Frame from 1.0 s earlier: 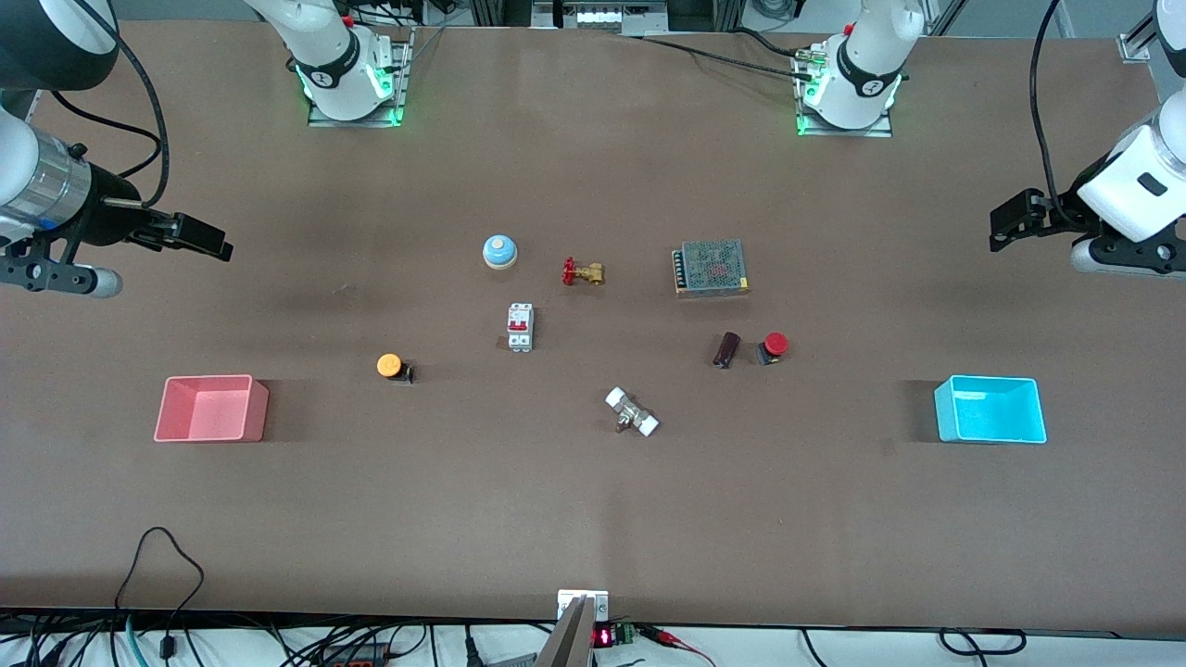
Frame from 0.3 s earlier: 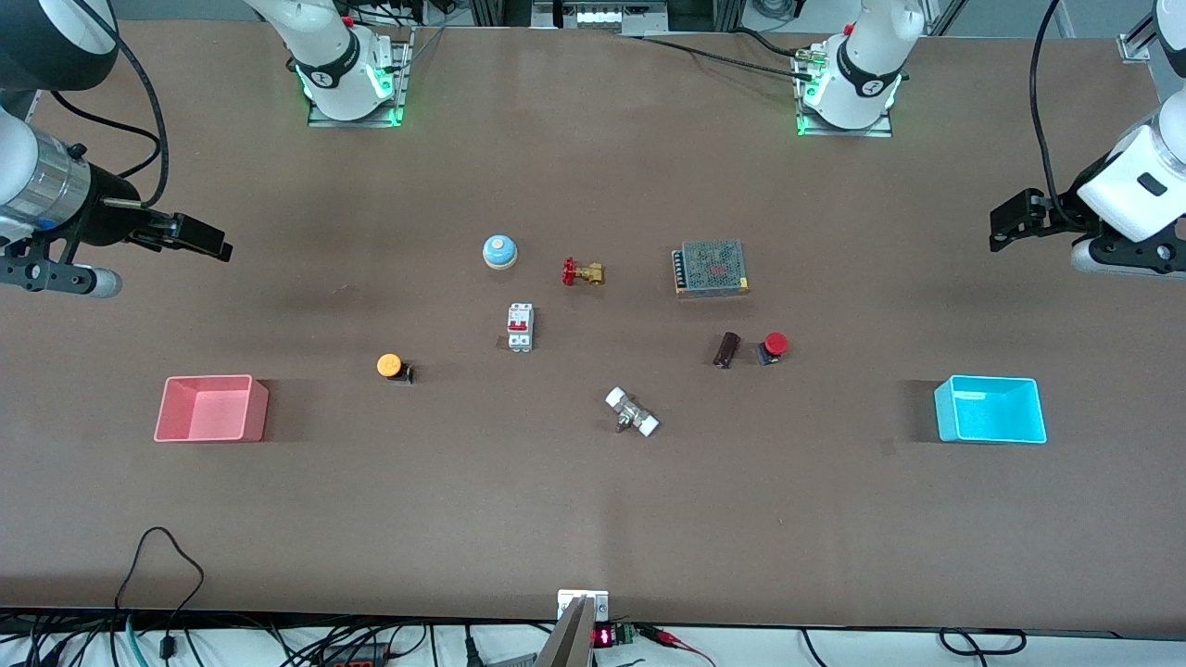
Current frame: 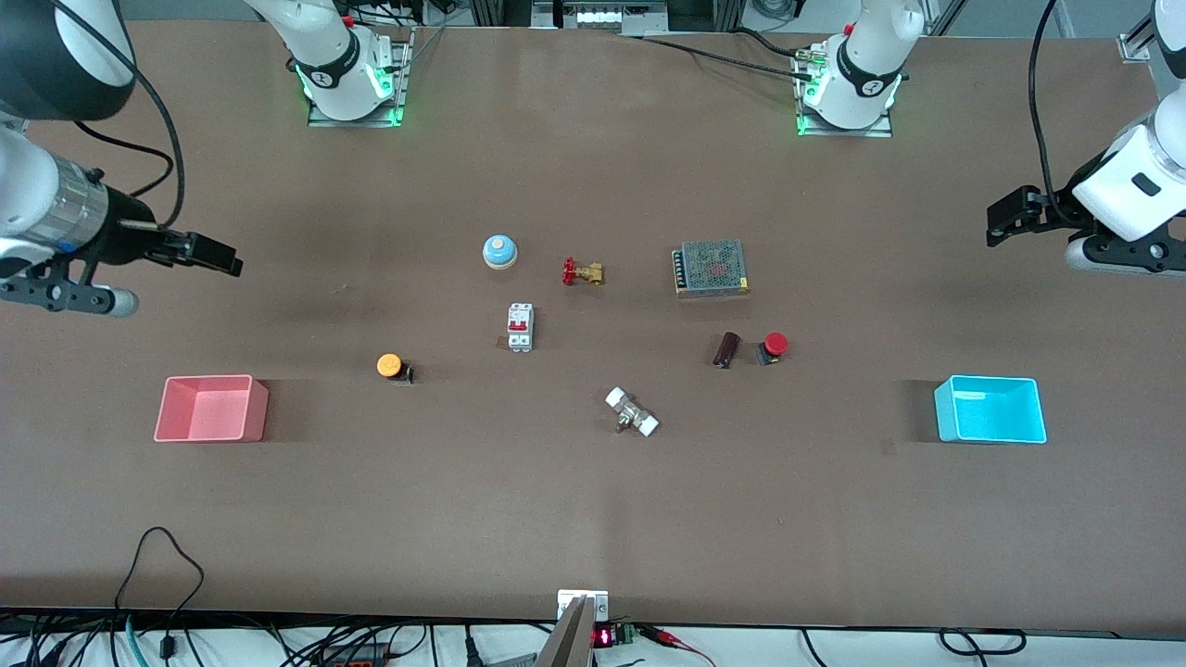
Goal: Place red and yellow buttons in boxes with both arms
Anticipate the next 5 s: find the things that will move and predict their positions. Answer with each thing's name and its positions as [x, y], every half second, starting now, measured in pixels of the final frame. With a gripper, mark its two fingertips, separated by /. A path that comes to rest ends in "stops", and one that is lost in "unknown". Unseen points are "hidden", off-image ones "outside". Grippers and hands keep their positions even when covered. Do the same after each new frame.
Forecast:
yellow button: [395, 369] [395, 369] [395, 369] [395, 369] [395, 369] [395, 369] [395, 369] [395, 369] [392, 369] [344, 370] [233, 386]
red button: [773, 346] [773, 346] [773, 346] [773, 346] [773, 346] [773, 346] [773, 346] [769, 348] [776, 351] [892, 359] [997, 389]
robot's left gripper: [991, 241]/[1066, 248] [978, 249]/[1052, 258] [904, 284]/[973, 292] [816, 332]/[878, 337] [770, 344]/[824, 342] [751, 349]/[798, 343] [751, 352]/[789, 346] [755, 355]/[774, 352] [759, 361]/[777, 358] [878, 363]/[900, 361] [994, 392]/[1016, 393]
robot's right gripper: [175, 260]/[236, 269] [247, 320]/[305, 328] [324, 358]/[378, 365] [359, 374]/[409, 380] [365, 378]/[415, 380] [367, 376]/[416, 378] [369, 373]/[417, 375] [380, 374]/[410, 375] [384, 375]/[405, 375] [333, 380]/[357, 380] [217, 396]/[241, 395]

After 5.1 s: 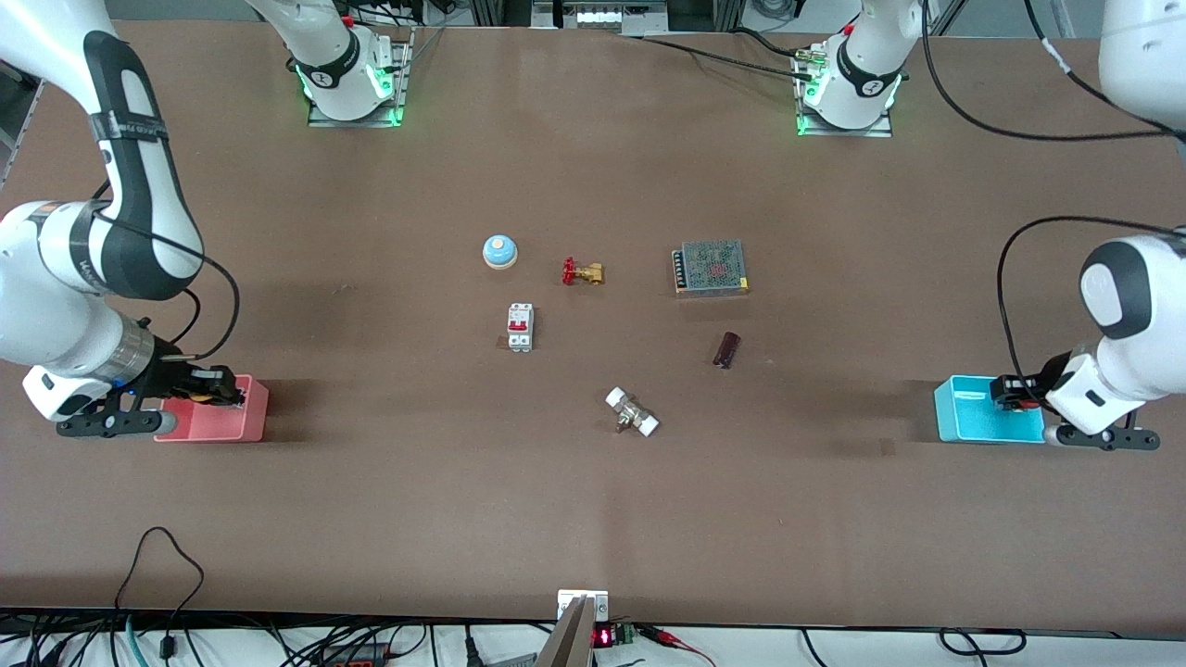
yellow button: [215, 389] [213, 401] [210, 412] [208, 424] stops
red button: [1014, 395] [1005, 398] [996, 401] stops
robot's left gripper: [997, 398]/[1019, 399] [981, 413]/[1001, 414] [970, 411]/[989, 412] [964, 408]/[1012, 411] [996, 382]/[1053, 386] [979, 301]/[1044, 310] [974, 246]/[1050, 256] [985, 238]/[1061, 244] [976, 236]/[1052, 244] [986, 231]/[1063, 242] [996, 229]/[1072, 239]
robot's right gripper: [208, 398]/[233, 397] [194, 421]/[218, 420] [192, 431]/[215, 429] [202, 432]/[224, 430] [194, 431]/[231, 428] [181, 427]/[233, 422] [141, 377]/[202, 372] [95, 281]/[163, 276] [95, 242]/[165, 237] [106, 241]/[178, 237] [106, 241]/[179, 238]

